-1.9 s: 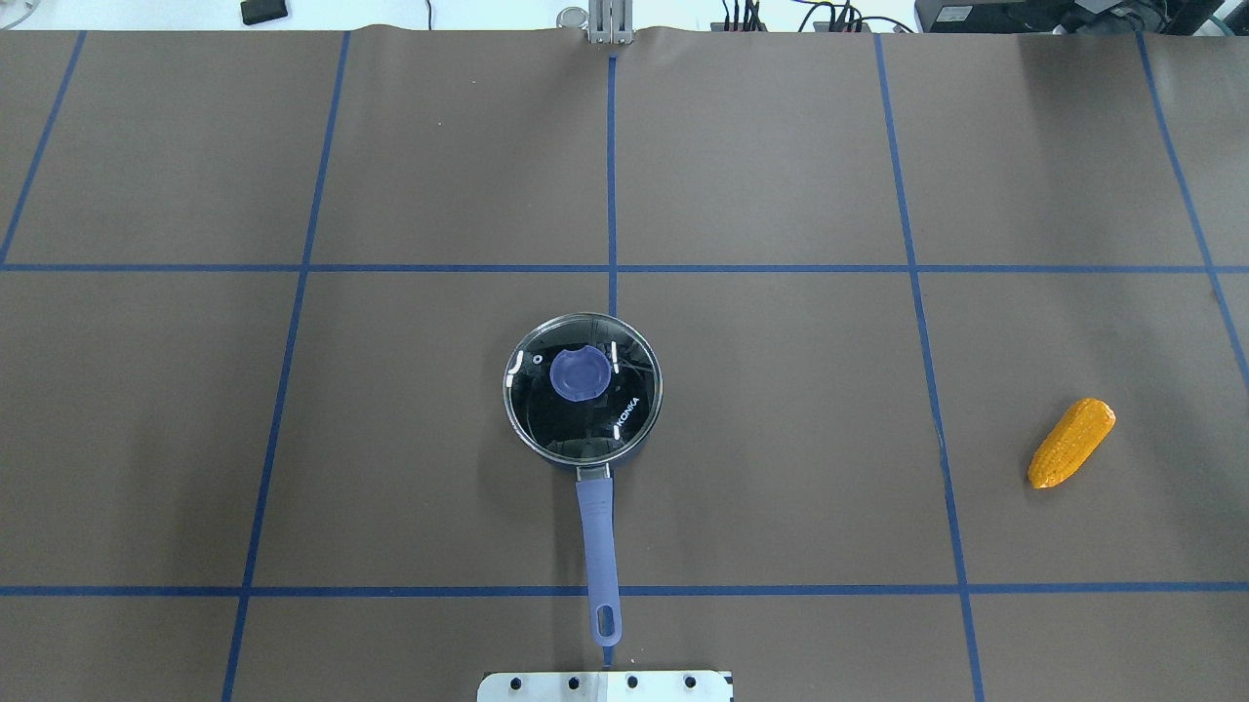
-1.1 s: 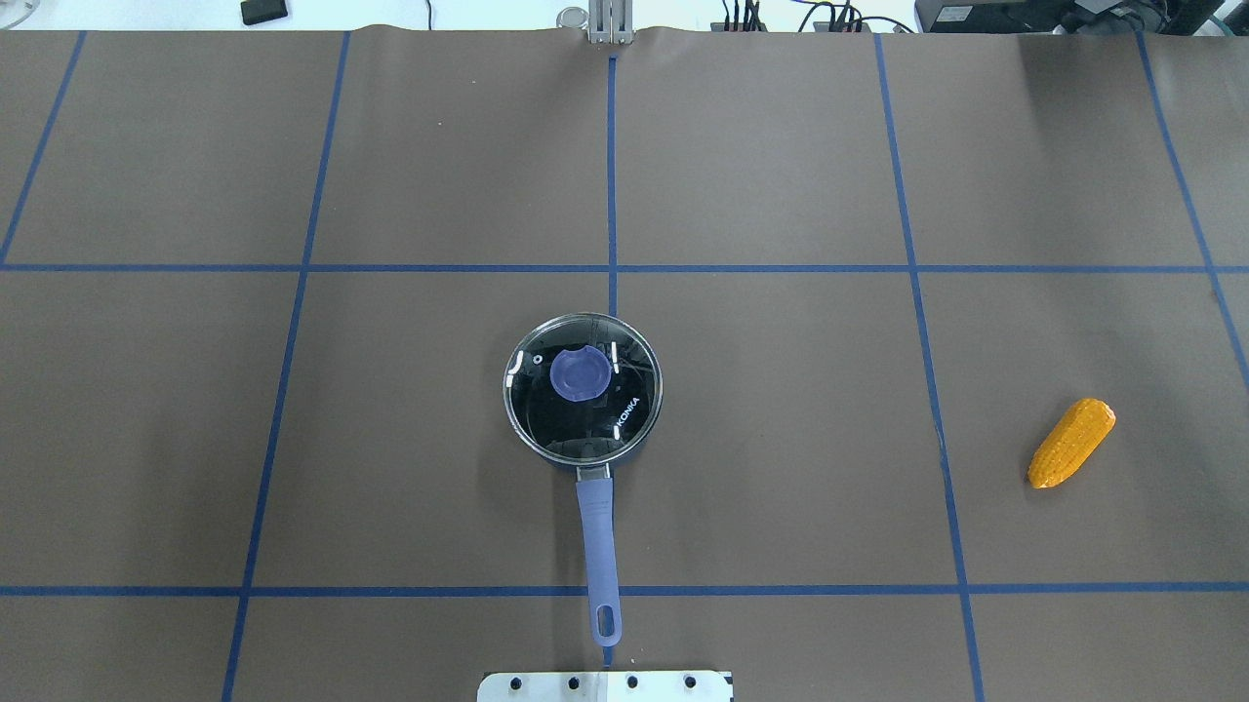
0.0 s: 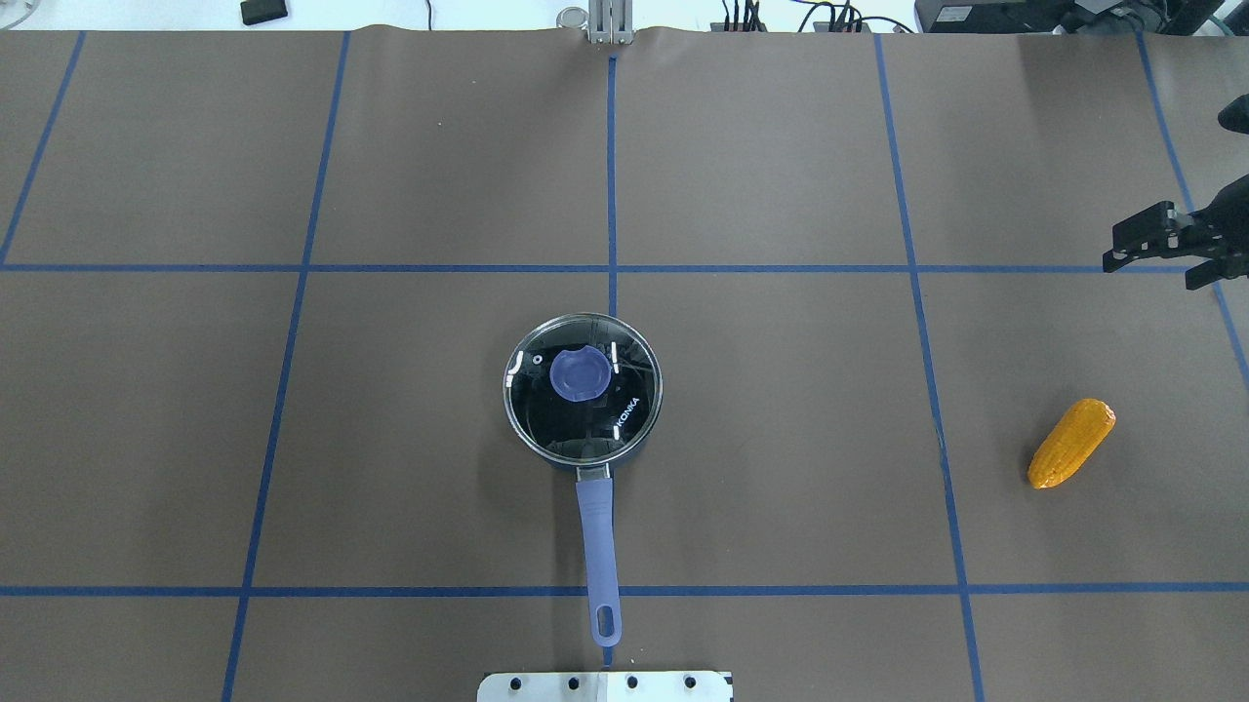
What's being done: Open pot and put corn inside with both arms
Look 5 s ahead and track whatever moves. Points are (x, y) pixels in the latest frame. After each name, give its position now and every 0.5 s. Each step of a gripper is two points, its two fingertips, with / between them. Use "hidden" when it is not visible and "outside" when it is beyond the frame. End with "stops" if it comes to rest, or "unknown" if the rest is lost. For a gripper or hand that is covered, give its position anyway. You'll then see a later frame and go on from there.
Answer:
yellow corn cob: (1071, 443) (1071, 443) (1071, 443) (1071, 443) (1071, 443) (1077, 448) (1072, 445) (1063, 441) (1054, 432) (1040, 386) (1017, 343)
robot's left gripper: outside (52, 92)/(121, 86) (169, 97)/(243, 80) (258, 114)/(338, 96) (331, 154)/(412, 137) (355, 167)/(436, 151) (363, 170)/(444, 154) (367, 169)/(448, 153) (379, 173)/(460, 157) (420, 205)/(501, 194) (478, 272)/(559, 265)
robot's right gripper: (1107, 267)/(1184, 282) (1072, 328)/(1148, 347) (1063, 386)/(1140, 402) (1057, 426)/(1134, 443) (1051, 437)/(1127, 452) (1045, 438)/(1117, 452) (1047, 440)/(1106, 451) (1033, 432)/(1085, 442) (1032, 423)/(1064, 429) (1023, 368)/(1055, 377) (981, 303)/(1014, 313)

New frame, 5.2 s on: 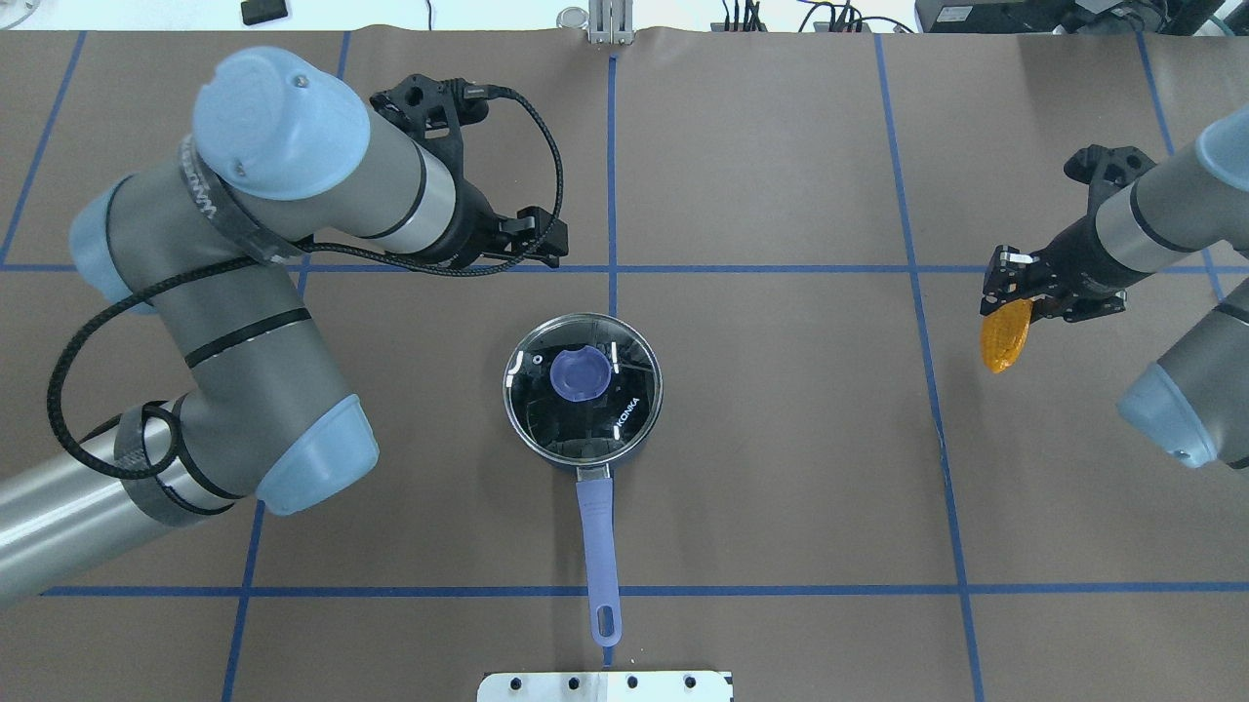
glass lid with blue knob: (584, 388) (584, 388) (584, 388) (584, 388) (584, 388) (584, 388) (582, 388) (578, 387) (565, 375) (515, 350) (418, 345)
yellow corn cob: (1007, 328) (995, 270) (996, 268) (997, 268) (997, 267) (997, 267) (996, 266) (993, 263) (980, 250) (940, 226) (861, 229)
robot's left gripper: (495, 293)/(578, 289) (526, 350)/(609, 353) (539, 365)/(624, 372) (538, 364)/(621, 375) (540, 360)/(621, 374) (539, 355)/(618, 371) (542, 356)/(614, 370) (548, 358)/(608, 370) (548, 342)/(604, 353) (485, 315)/(542, 330) (388, 315)/(441, 334)
robot's right gripper: (975, 285)/(1008, 295) (971, 251)/(1004, 261) (973, 248)/(1006, 258) (972, 247)/(1006, 257) (972, 247)/(1006, 257) (972, 247)/(1005, 257) (973, 247)/(1006, 257) (971, 245)/(1004, 255) (963, 237)/(996, 248) (920, 208)/(955, 220) (843, 212)/(877, 227)

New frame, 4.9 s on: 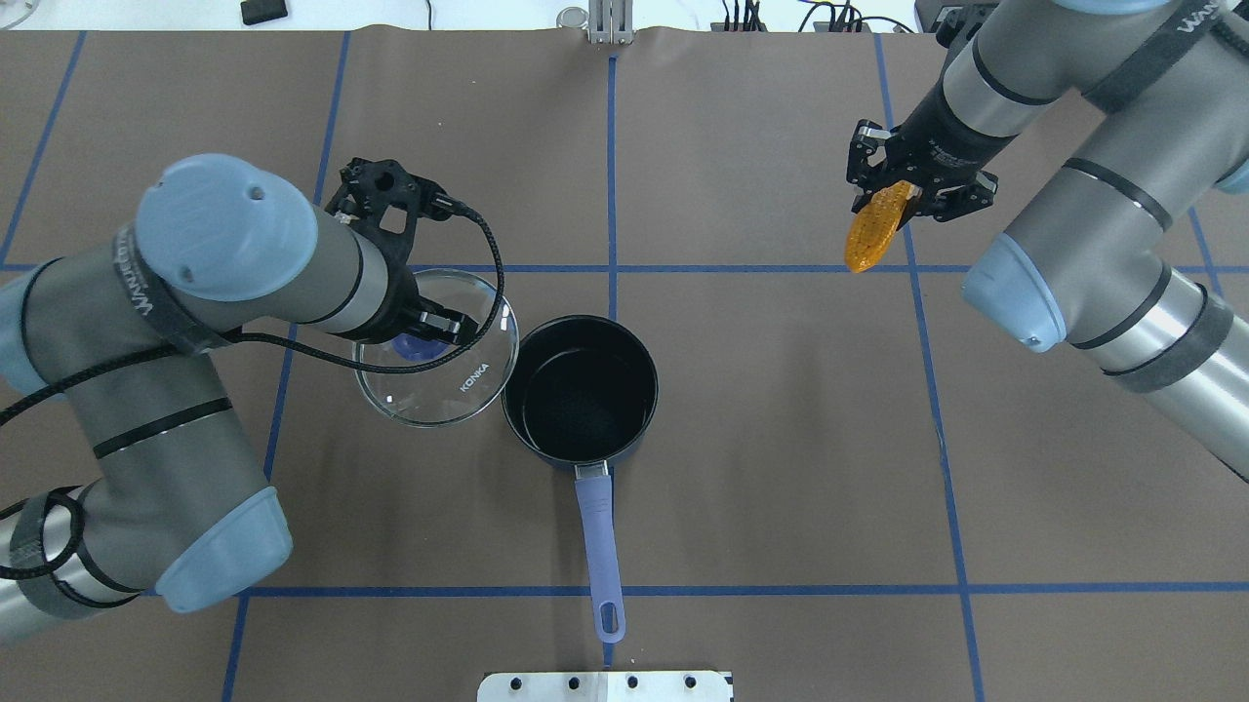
glass lid with blue knob: (435, 347) (329, 336) (246, 329) (180, 342) (150, 356) (138, 365) (132, 372) (130, 374) (131, 376) (137, 374) (141, 372)
yellow corn cob: (878, 224) (772, 254) (658, 283) (596, 340) (586, 394) (584, 408) (586, 407) stops
robot's left gripper: (403, 314)/(457, 333) (295, 301)/(345, 323) (215, 294)/(258, 317) (143, 309)/(183, 333) (115, 325)/(155, 349) (101, 335)/(141, 360) (92, 341)/(132, 366) (89, 345)/(129, 369) (99, 345)/(138, 367) (103, 344)/(142, 366) (111, 341)/(149, 363)
robot's right gripper: (856, 209)/(890, 224) (757, 235)/(791, 252) (654, 261)/(687, 279) (591, 310)/(624, 328) (581, 370)/(613, 386) (584, 381)/(615, 396) (580, 369)/(616, 386) (572, 316)/(644, 347) (582, 275)/(655, 307) (583, 265)/(657, 298) (583, 264)/(657, 297)

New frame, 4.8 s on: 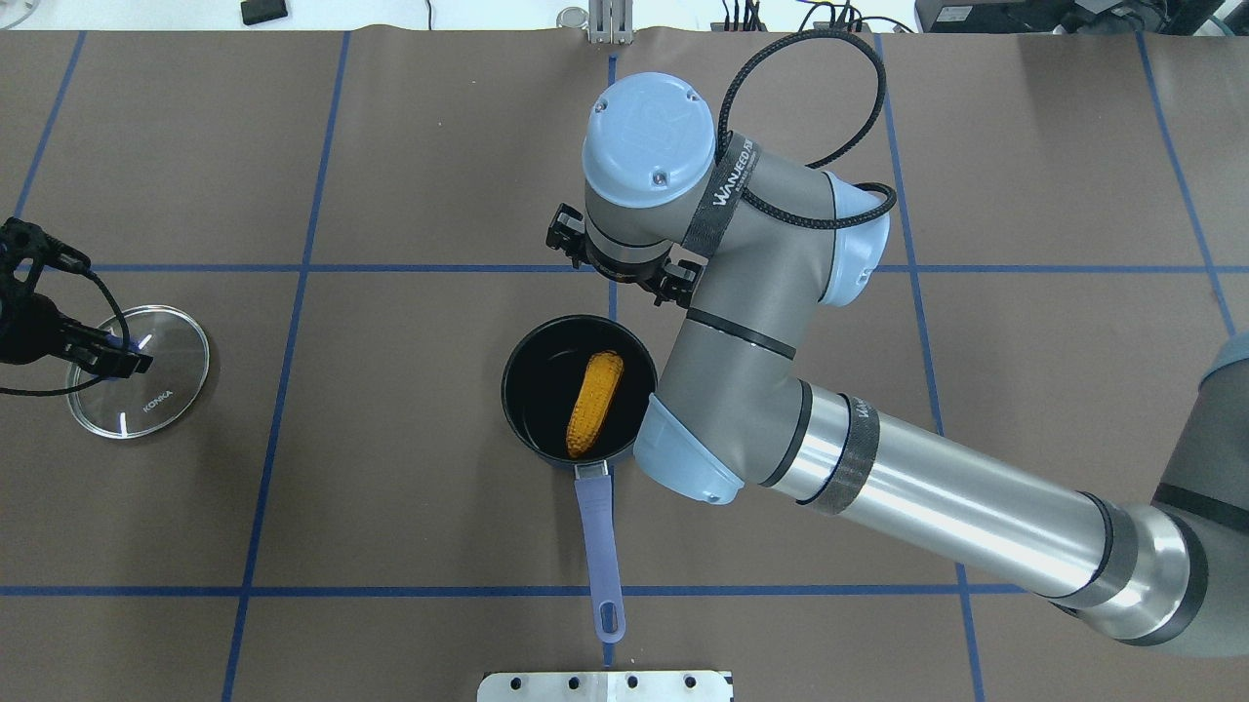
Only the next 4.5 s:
robot's left gripper: (108, 342)/(146, 364) (111, 337)/(153, 362) (113, 322)/(163, 353) (58, 267)/(109, 290) outside/(46, 257) outside outside outside outside outside
robot's right gripper: (583, 264)/(657, 297) (583, 264)/(657, 297) (588, 256)/(662, 290) (615, 233)/(691, 267) (752, 190)/(832, 214) (961, 154)/(1040, 166) (1194, 149)/outside outside outside outside

